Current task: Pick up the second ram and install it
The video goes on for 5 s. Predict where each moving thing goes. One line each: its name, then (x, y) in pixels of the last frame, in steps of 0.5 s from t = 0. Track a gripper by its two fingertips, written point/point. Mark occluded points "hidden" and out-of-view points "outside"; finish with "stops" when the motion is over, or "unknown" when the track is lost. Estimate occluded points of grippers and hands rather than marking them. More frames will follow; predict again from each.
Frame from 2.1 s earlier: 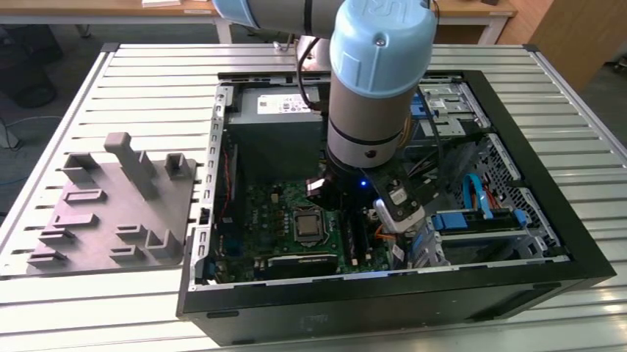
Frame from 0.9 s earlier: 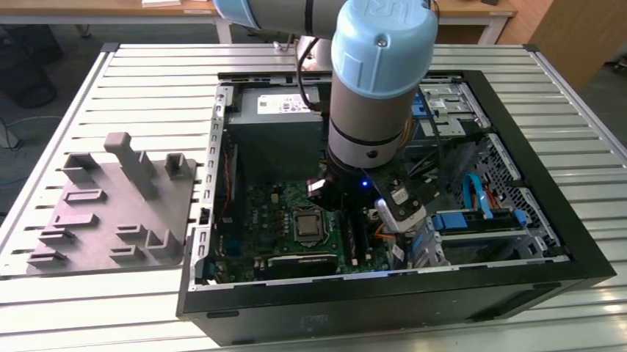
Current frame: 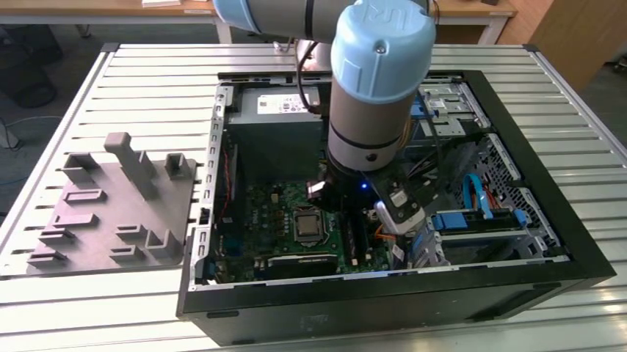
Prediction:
gripper: (353, 220)/(351, 220) (353, 221)/(350, 221) (353, 221)/(350, 221) (354, 221)/(349, 221) (356, 218)/(349, 219) (358, 212)/(350, 212) (355, 210)/(354, 210) (355, 211)/(354, 211) (355, 211)/(354, 211) (355, 211)/(354, 211) (353, 205)/(353, 205)

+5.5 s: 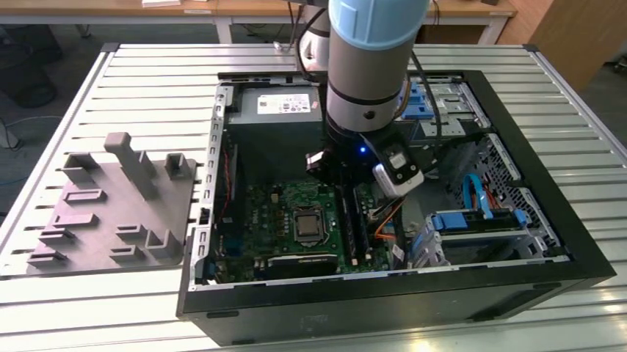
gripper: (350, 196)/(350, 196) (348, 189)/(348, 189) (347, 187)/(347, 187) (347, 188)/(347, 188) (348, 185)/(347, 185) (348, 182)/(348, 182) (349, 190)/(349, 190) (351, 202)/(351, 202) (353, 213)/(353, 213) (355, 223)/(354, 223) (356, 234)/(356, 234)

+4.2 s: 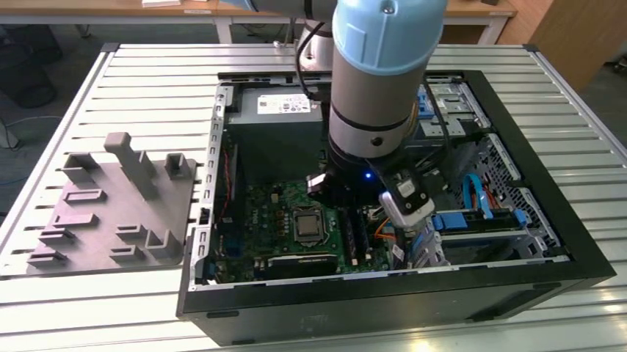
gripper: (354, 218)/(354, 218) (355, 228)/(355, 228) (357, 239)/(357, 239) (358, 247)/(357, 247) (358, 250)/(358, 250) (358, 252)/(358, 252) (358, 253)/(358, 253) (359, 251)/(359, 251) (360, 247)/(360, 247) (358, 237)/(358, 237) (356, 225)/(356, 225)

